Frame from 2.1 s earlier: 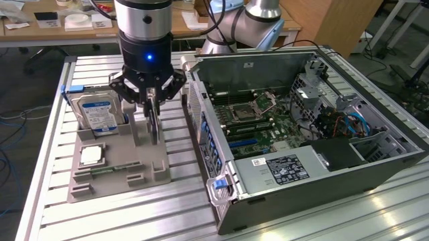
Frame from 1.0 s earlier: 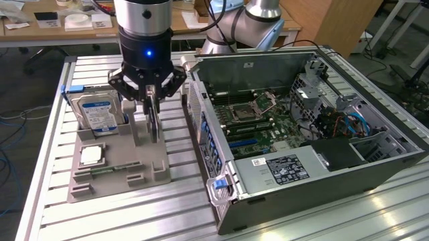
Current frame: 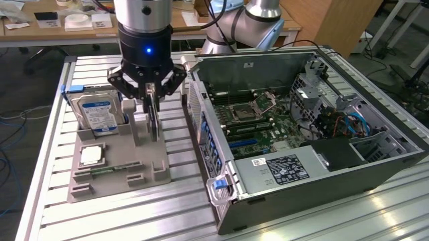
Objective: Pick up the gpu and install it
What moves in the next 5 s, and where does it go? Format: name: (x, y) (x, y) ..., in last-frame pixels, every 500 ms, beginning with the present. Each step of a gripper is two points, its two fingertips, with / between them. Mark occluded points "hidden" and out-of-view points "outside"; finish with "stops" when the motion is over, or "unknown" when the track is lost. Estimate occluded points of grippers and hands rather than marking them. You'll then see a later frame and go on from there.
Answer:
black graphics card: (153, 114) (153, 113) (152, 112) (152, 111) (152, 111) (152, 109) (152, 108) stops

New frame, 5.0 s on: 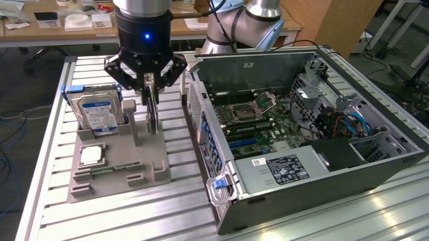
black graphics card: (151, 105) (151, 104) (151, 102) (151, 101) (151, 99) (150, 97) (150, 95) (150, 93) (150, 91) (150, 90) (149, 88)
gripper: (155, 102)/(145, 103) (154, 101)/(145, 102) (154, 100)/(145, 100) (154, 97)/(145, 98) (154, 95)/(144, 96) (154, 94)/(144, 94) (153, 92)/(144, 93) (153, 90)/(144, 91) (153, 89)/(143, 90) stops

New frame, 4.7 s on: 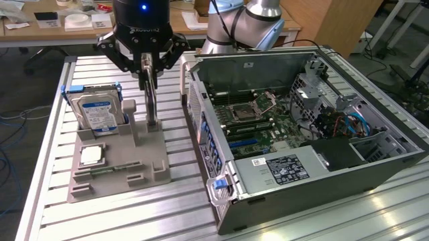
black graphics card: (149, 89) (149, 87) (149, 85) (149, 83) (148, 82) (148, 80) (148, 78) (148, 75) (148, 73) (147, 71) (147, 68)
gripper: (153, 87)/(143, 87) (153, 85)/(143, 86) (153, 84)/(143, 84) (152, 82)/(142, 83) (152, 81)/(142, 81) (152, 79)/(142, 80) (152, 78)/(142, 78) (152, 76)/(141, 76) (151, 73)/(141, 74) (151, 71)/(141, 72) (151, 69)/(140, 69)

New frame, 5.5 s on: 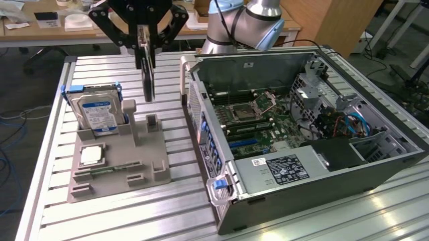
black graphics card: (146, 65) (146, 62) (146, 59) (148, 58) (150, 56) (151, 55) (154, 53) (158, 53) (161, 53) (165, 52) (169, 52)
gripper: (151, 66)/(140, 66) (150, 63)/(139, 63) (150, 60)/(139, 60) (150, 56)/(138, 56) (149, 56)/(138, 56) (152, 56)/(141, 56) (158, 55)/(147, 56) (161, 55)/(151, 56) (164, 55)/(153, 55) (168, 55)/(157, 55) (171, 55)/(161, 55)

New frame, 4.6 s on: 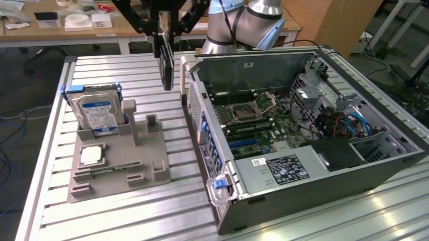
black graphics card: (166, 52) (169, 52) (173, 52) (177, 52) (180, 52) (184, 52) (186, 52) (189, 52) (192, 52) (196, 52) (199, 52)
gripper: (168, 55)/(158, 55) (171, 55)/(161, 55) (176, 54)/(165, 55) (180, 54)/(169, 55) (183, 54)/(172, 54) (185, 54)/(175, 54) (187, 54)/(177, 54) (190, 54)/(180, 54) (193, 53)/(184, 54) (196, 53)/(186, 54) (199, 53)/(190, 53)

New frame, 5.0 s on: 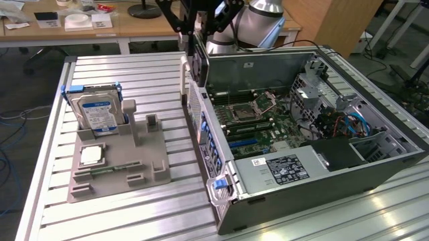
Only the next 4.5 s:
black graphics card: (199, 52) (202, 52) (206, 52) (209, 52) (212, 52) (215, 52) (219, 52) (224, 51) (231, 51) (236, 51)
gripper: (199, 53)/(190, 53) (203, 53)/(193, 53) (206, 53)/(196, 53) (209, 53)/(199, 53) (212, 52)/(203, 53) (215, 52)/(206, 52) (218, 52)/(209, 52) (221, 52)/(212, 52) (232, 51)/(223, 51) (236, 51)/(227, 51)

